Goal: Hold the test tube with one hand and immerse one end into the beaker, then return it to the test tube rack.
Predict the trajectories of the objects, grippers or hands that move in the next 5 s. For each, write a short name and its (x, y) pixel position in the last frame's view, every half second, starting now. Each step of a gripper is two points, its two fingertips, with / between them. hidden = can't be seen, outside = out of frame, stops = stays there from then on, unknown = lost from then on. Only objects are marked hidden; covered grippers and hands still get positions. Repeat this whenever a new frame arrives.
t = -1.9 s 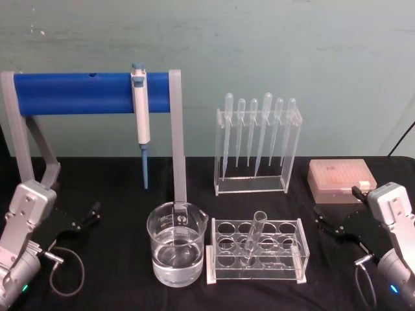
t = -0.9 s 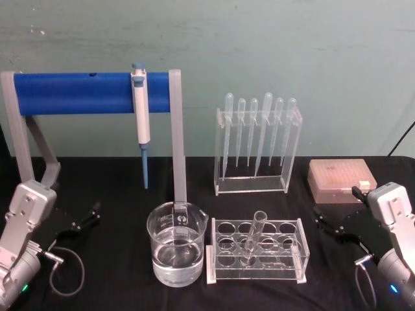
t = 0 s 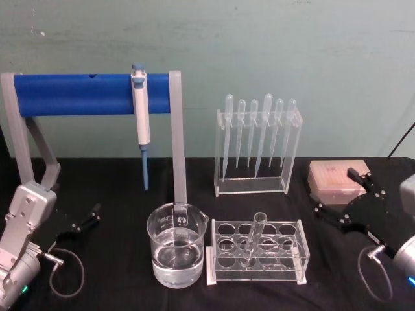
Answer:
glass test tube: (254, 238) (254, 238) (254, 238) (254, 238) (254, 238) (254, 238) (254, 238) (254, 238) (257, 210) (255, 189) (245, 172)
robot's right gripper: (313, 198)/(348, 173) (302, 252)/(324, 214) (269, 256)/(284, 213) (245, 249)/(260, 206) (240, 248)/(255, 206) (241, 245)/(254, 208) (244, 235)/(251, 216) (247, 231)/(251, 221) (251, 202)/(255, 192) (250, 174)/(253, 165) (242, 157)/(246, 148)

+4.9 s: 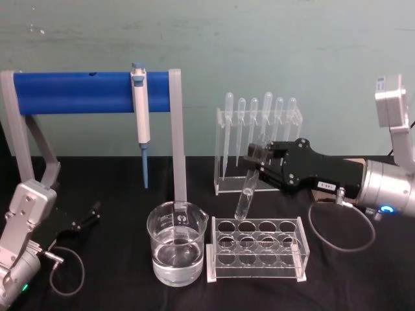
glass test tube: (252, 177) (218, 154) (204, 174) (190, 195) (182, 211) (183, 218) stops
robot's right gripper: (246, 161)/(249, 152) (211, 138)/(214, 128) (174, 155)/(176, 145) (171, 184)/(173, 174) (173, 200)/(176, 191) (173, 206)/(175, 197) stops

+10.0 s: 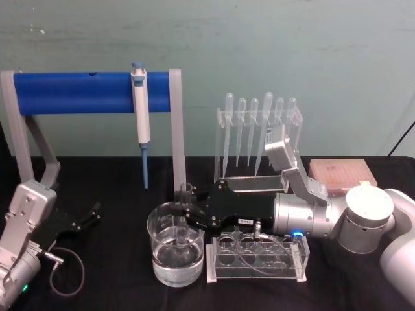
glass test tube: (184, 220) (183, 219) (183, 218) (183, 214) (185, 193) (207, 183) (235, 180) (258, 195) (262, 203) (259, 215) (255, 228)
robot's right gripper: (174, 209)/(176, 200) (174, 209)/(176, 200) (174, 209)/(176, 200) (172, 203)/(175, 194) (176, 178)/(178, 169) (196, 160)/(199, 150) (233, 162)/(237, 152) (253, 181)/(256, 171) (255, 189)/(259, 180) (253, 199)/(256, 190) (247, 217)/(250, 208)

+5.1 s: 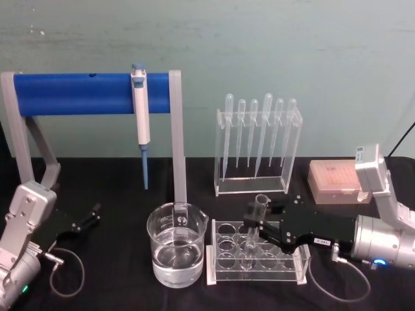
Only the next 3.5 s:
robot's right gripper: (247, 219)/(250, 210) (248, 224)/(251, 215) (245, 229)/(251, 209) (242, 236)/(255, 199) (255, 203)/(274, 160) (308, 187)/(345, 171) (296, 199)/(332, 186) (292, 204)/(326, 191)

